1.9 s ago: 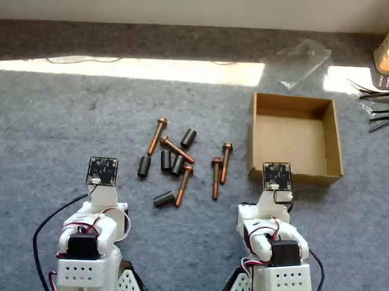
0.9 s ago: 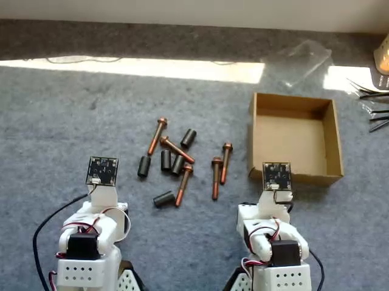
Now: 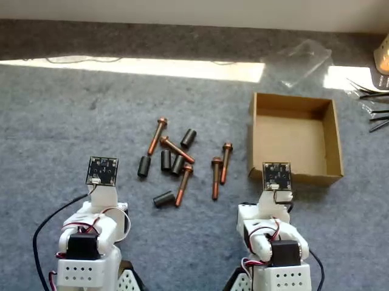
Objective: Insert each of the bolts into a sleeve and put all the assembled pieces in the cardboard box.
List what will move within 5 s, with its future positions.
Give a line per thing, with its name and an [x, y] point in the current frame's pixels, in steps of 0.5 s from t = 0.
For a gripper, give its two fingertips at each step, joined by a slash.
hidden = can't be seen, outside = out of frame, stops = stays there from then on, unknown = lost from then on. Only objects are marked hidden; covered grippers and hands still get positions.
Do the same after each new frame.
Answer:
right gripper: [262, 199]/[266, 199] [262, 199]/[266, 199] [262, 199]/[266, 199] [262, 199]/[266, 199] [261, 198]/[265, 198] [257, 196]/[261, 195] [268, 191]/[272, 190] [281, 167]/[285, 166] [258, 147]/[263, 146] [231, 136]/[237, 136] [211, 134]/[221, 136]

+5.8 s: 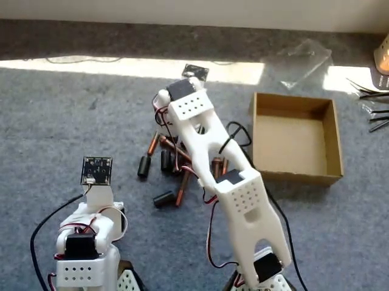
black cylindrical sleeve: [188, 138] [188, 138] [188, 138] [195, 141] [205, 144] [206, 145] [206, 145] [207, 146] [208, 129] hidden hidden
right gripper: [178, 132]/[196, 137] [184, 130]/[202, 138] [183, 134]/[197, 141] [190, 139]/[202, 143] [199, 143]/[211, 145] [200, 147]/[212, 144] [200, 147]/[212, 144] [200, 148]/[213, 145] [202, 131]/[214, 128] [225, 117]/[238, 113] [246, 126]/[261, 122]

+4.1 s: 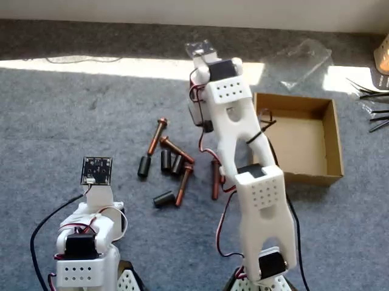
black cylindrical sleeve: [208, 125] hidden hidden hidden [235, 168] [233, 174] [231, 177] stops
left gripper: [101, 196]/[105, 196] [101, 196]/[105, 196] [102, 194]/[106, 195] [104, 189]/[107, 191] [110, 180]/[113, 182] [123, 163]/[127, 166] [139, 145]/[146, 149] [149, 128]/[166, 135] stops
right gripper: [202, 127]/[214, 124] [230, 114]/[244, 111] [250, 129]/[265, 125] [237, 153]/[251, 149] [228, 170]/[242, 166] [225, 175]/[239, 171] [223, 179]/[238, 174] stops

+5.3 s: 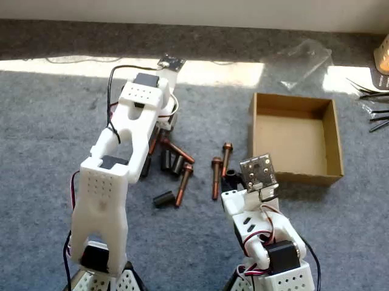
black cylindrical sleeve: [231, 178] [231, 178] [231, 178] [231, 178] [225, 170] [208, 163] [202, 150] [184, 159] [191, 155] stops
copper-coloured bolt: [157, 136] [156, 136] [155, 131] [159, 116] [163, 112] [157, 112] [152, 111] [146, 112] hidden [146, 92] [155, 94]
left gripper: [153, 129]/[165, 133] [154, 129]/[162, 132] [153, 124]/[161, 127] [158, 109]/[165, 111] [162, 104]/[170, 107] [156, 104]/[164, 107] [151, 101]/[159, 105] [145, 102]/[154, 105] [139, 101]/[148, 105] [139, 92]/[150, 94] [148, 90]/[162, 91]
right gripper: [223, 179]/[238, 175] [223, 179]/[238, 175] [223, 179]/[238, 175] [223, 179]/[238, 175] [217, 170]/[231, 166] [200, 163]/[215, 157] [193, 148]/[209, 143] [176, 159]/[190, 151] [183, 155]/[198, 146] stops

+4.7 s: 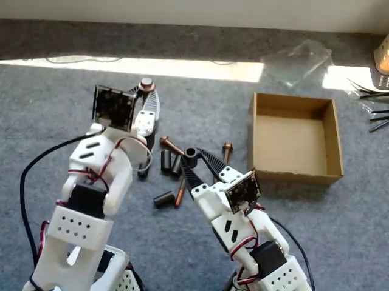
copper-coloured bolt: [146, 92] [160, 96] [171, 103] [179, 124] [179, 125] [179, 125] [181, 127] [182, 129] [183, 134] [184, 139] [186, 144]
left gripper: [140, 87]/[153, 89] [154, 92]/[168, 93] [166, 100]/[181, 101] [173, 119]/[189, 123] [174, 121]/[190, 124] [174, 121]/[190, 124] [175, 123]/[191, 126] [176, 125]/[191, 128] [177, 129]/[192, 132] [178, 135]/[193, 137] [179, 140]/[195, 143]

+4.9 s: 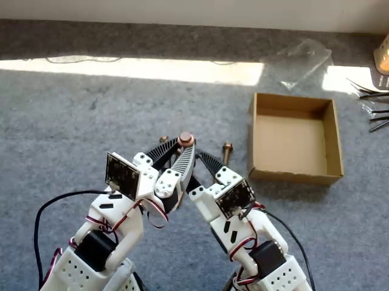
black cylindrical sleeve: hidden hidden [187, 159] [188, 160] [188, 161] [203, 155] [222, 148] [246, 151] [266, 139] [273, 128] hidden
copper-coloured bolt: [185, 143] [186, 146] [186, 150] [187, 154] [188, 157] [203, 152] [222, 146] [245, 149] [265, 139] [272, 136] [270, 145]
left gripper: [179, 139]/[194, 142] [180, 141]/[199, 145] [180, 142]/[205, 148] [174, 136]/[208, 148] [153, 121]/[190, 130] [120, 115]/[141, 119] [93, 115]/[97, 116] [99, 130]/[102, 131] [103, 154]/[107, 154] [109, 174]/[112, 175] [109, 174]/[112, 175]
right gripper: [181, 158]/[196, 150] [181, 159]/[196, 151] [181, 159]/[196, 151] [180, 159]/[195, 151] [180, 160]/[196, 151] [195, 152]/[211, 145] [214, 146]/[230, 140] [237, 150]/[253, 146] [257, 138]/[273, 136] [266, 131]/[280, 130] [264, 139]/[278, 139]

